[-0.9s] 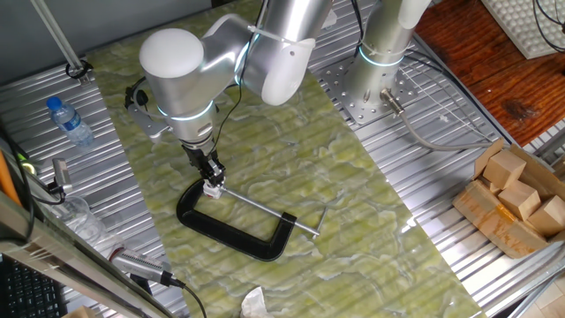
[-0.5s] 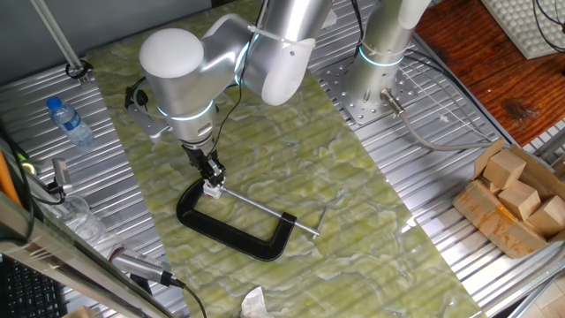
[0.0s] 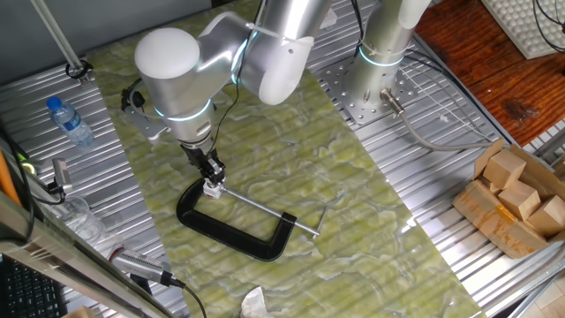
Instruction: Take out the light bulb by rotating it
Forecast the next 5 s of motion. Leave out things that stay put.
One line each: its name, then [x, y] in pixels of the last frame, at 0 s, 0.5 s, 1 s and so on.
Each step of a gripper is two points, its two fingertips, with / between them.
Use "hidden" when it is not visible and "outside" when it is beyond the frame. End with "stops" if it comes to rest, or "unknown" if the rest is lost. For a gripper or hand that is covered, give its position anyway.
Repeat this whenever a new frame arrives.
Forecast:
white light bulb: [209, 173] [210, 173] [209, 174] [207, 175] [211, 185] [215, 192] [216, 193] [217, 195] [217, 196] [218, 197] [230, 207]
gripper: [219, 180]/[208, 169] [219, 181]/[208, 170] [219, 180]/[207, 169] [216, 182]/[203, 171] [220, 195]/[208, 184] [221, 202]/[209, 190] stops

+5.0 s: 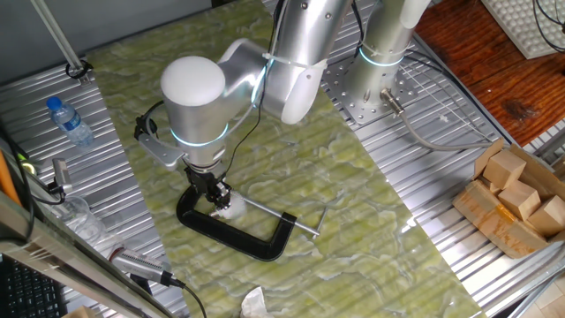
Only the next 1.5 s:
gripper: [223, 205]/[207, 191] [222, 202]/[205, 188] [213, 190]/[204, 183] [208, 183]/[208, 183]

